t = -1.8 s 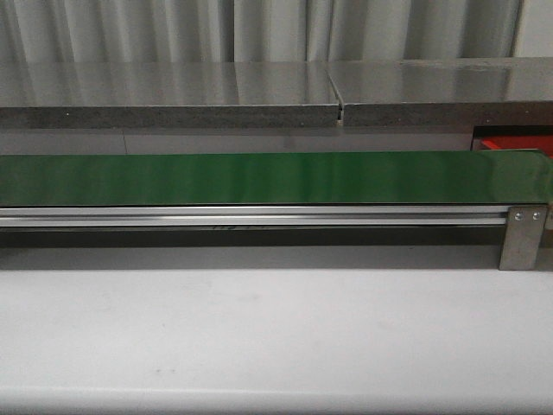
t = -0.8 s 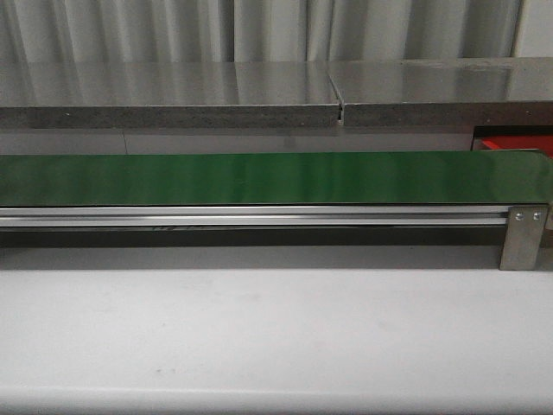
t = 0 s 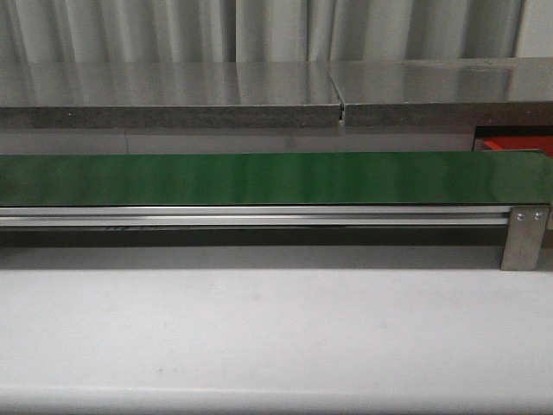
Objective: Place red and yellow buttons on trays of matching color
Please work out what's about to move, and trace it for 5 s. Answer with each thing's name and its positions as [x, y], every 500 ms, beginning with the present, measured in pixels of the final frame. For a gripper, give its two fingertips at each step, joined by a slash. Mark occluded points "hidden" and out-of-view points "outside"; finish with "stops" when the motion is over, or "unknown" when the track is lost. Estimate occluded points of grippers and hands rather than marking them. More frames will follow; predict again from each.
red mushroom push button: hidden hidden [10, 157] [31, 156] [58, 155] [84, 155] [110, 155] [140, 154] [170, 154] [199, 154] [228, 154]

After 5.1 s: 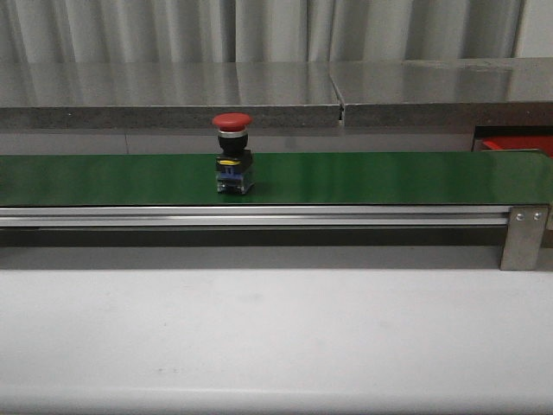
red mushroom push button: [233, 154] [263, 154] [293, 153] [324, 153] [354, 152] [381, 152] [409, 151] [492, 119] hidden hidden hidden
yellow mushroom push button: hidden [3, 166] [21, 158] [46, 154] [74, 154] [100, 153] [126, 153] [153, 153] [181, 153] [212, 152] [241, 152]
robot's right gripper: outside outside outside outside [485, 22]/[508, 17] [398, 98]/[440, 93] [377, 142]/[414, 135] [448, 101]/[476, 97] outside outside [542, 150]/outside

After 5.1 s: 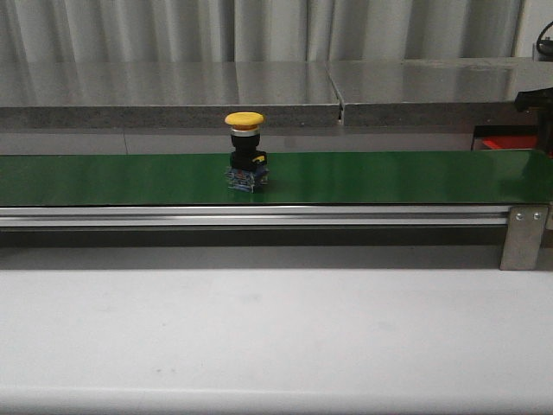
yellow mushroom push button: [246, 152] [271, 152] [301, 152] [331, 151] [360, 151] [384, 145] [394, 130] hidden hidden hidden hidden
robot's right gripper: [538, 149]/outside [549, 80]/outside [541, 23]/outside [428, 36]/[473, 31] [362, 100]/[399, 95] [371, 139]/[391, 135] [439, 83]/[464, 82] outside outside outside outside

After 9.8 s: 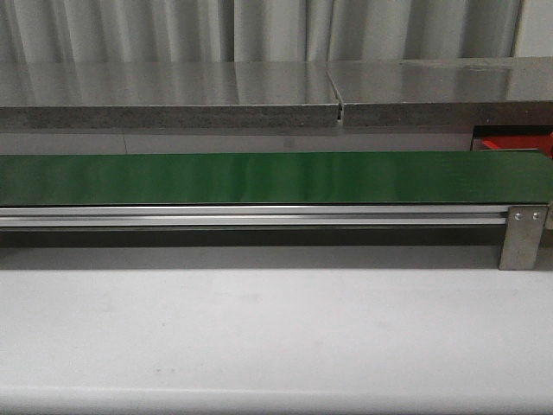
red mushroom push button: hidden hidden hidden hidden hidden hidden [7, 160] [25, 159] [56, 158] [85, 158] [113, 158]

